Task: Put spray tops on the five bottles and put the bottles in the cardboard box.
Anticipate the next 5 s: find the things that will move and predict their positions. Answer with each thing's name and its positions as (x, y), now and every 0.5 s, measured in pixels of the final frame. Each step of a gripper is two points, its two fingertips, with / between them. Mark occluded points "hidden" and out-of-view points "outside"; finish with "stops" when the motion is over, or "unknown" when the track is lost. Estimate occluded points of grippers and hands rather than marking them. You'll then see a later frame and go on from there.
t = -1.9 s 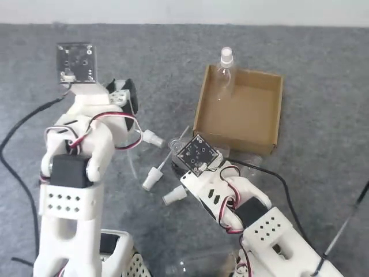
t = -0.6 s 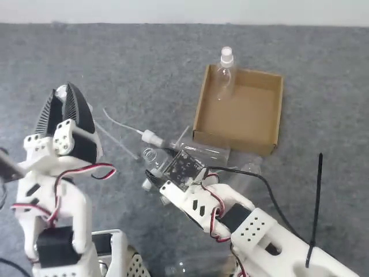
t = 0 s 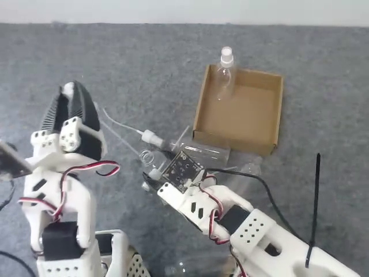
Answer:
clear plastic bottle: (163, 168) (163, 168) (171, 162) stops
white spray top with tube: (94, 115) (118, 118) (148, 130) (150, 135) (151, 140) (153, 145) stops
left gripper: (61, 87)/(74, 81) (95, 91)/(110, 88) (131, 106)/(145, 105) (119, 107)/(131, 106) (107, 108)/(116, 107) (95, 109)/(101, 108) (123, 111)/(127, 111) (145, 117)/(149, 118) (136, 115)/(140, 115) (127, 113)/(131, 113) (130, 113)/(134, 113)
right gripper: (142, 173)/(162, 151) (142, 173)/(161, 151) (150, 164)/(171, 144) stops

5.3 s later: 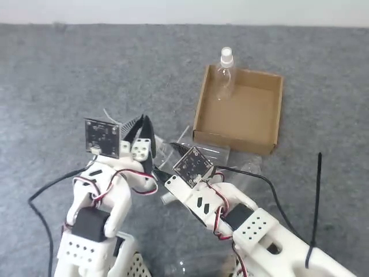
clear plastic bottle: (170, 162) (170, 162) (172, 152) (188, 104) (190, 91) (188, 87) (186, 83) (189, 92) (189, 111) (191, 127) (208, 124)
white spray top with tube: (153, 145) (153, 145) (156, 136) (175, 81) (178, 66) (177, 60) (176, 55) (179, 64) (176, 85) (181, 105) (201, 104)
left gripper: (142, 114)/(147, 115) (137, 114)/(141, 114) (105, 105)/(131, 103) (128, 112)/(155, 114) (134, 114)/(164, 118) (136, 115)/(170, 122) (138, 116)/(176, 125) (146, 122)/(191, 139) (150, 124)/(197, 146) stops
right gripper: (150, 163)/(170, 143) (150, 163)/(170, 143) (153, 154)/(175, 134) (165, 97)/(194, 81) (167, 82)/(196, 67) (165, 78)/(195, 64) (164, 73)/(194, 61) (167, 86)/(198, 74) (166, 109)/(197, 94) (167, 124)/(198, 107) (184, 119)/(217, 103)

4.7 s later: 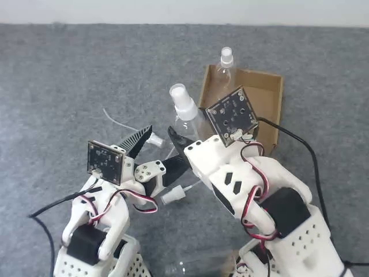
clear plastic bottle: (193, 130) (218, 120) (247, 109) (277, 99) (285, 92) (283, 85) (275, 76) (265, 77) (262, 84) (262, 84) (266, 84)
white spray top with tube: (186, 111) (211, 99) (244, 87) (279, 75) (289, 69) (289, 63) (280, 56) (268, 58) (265, 67) (265, 66) (269, 66)
right gripper: (170, 126)/(201, 109) (194, 115)/(229, 100) (226, 101)/(260, 93) (259, 88)/(293, 86) (270, 82)/(302, 82) (270, 74)/(299, 75) (263, 63)/(290, 65) (254, 63)/(279, 63) (251, 72)/(276, 72) (251, 72)/(276, 72) (255, 72)/(281, 73)

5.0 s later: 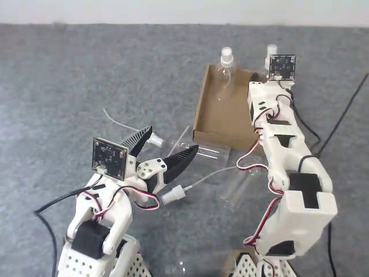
clear plastic bottle: (241, 182) (241, 182) (241, 182) (241, 182) (241, 182) (241, 182) (241, 182) (241, 182) (248, 184) (254, 185) (261, 187)
right gripper: (255, 72)/(281, 73) (251, 72)/(280, 72) (252, 68)/(281, 67) (252, 63)/(281, 63) (253, 58)/(282, 59) (245, 91)/(274, 89) (237, 124)/(266, 119) (229, 157)/(258, 149) (237, 167)/(263, 163) (244, 177)/(267, 177) (252, 188)/(272, 192)

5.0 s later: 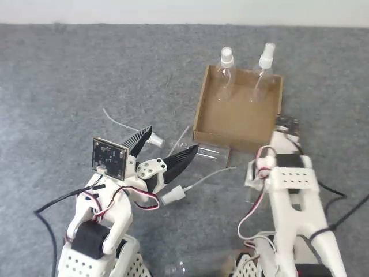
white spray top with tube: (140, 131) (140, 131) (140, 131) (140, 131) (140, 131) (140, 131) (138, 135) (136, 137) (135, 142) (133, 143) (132, 144)
left gripper: (152, 125)/(199, 145) (147, 124)/(195, 142) (124, 121)/(172, 134) (111, 130)/(142, 140) (134, 127)/(141, 146) (147, 130)/(146, 148) (150, 132)/(149, 145) (144, 127)/(145, 136) (145, 120)/(152, 129) (145, 126)/(154, 135) (144, 132)/(151, 140)
right gripper: (252, 188)/(272, 192) (301, 186)/(320, 195) (328, 187)/(344, 199) (337, 192)/(352, 206) (338, 193)/(353, 207) (338, 193)/(353, 207) (340, 194)/(355, 208) stops

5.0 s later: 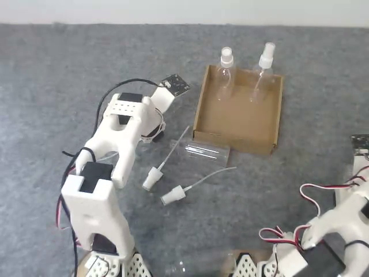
white spray top with tube: (132, 144) (128, 145) (126, 157) (129, 159) (133, 162) (127, 147) (121, 163) (122, 168) (123, 171) stops
left gripper: (144, 132)/(151, 140) (139, 126)/(146, 133) (130, 132)/(141, 139) (134, 137)/(144, 143) (138, 143)/(148, 147) (127, 126)/(138, 128) (118, 139)/(130, 141) (118, 145)/(131, 147) (118, 148)/(131, 150) stops

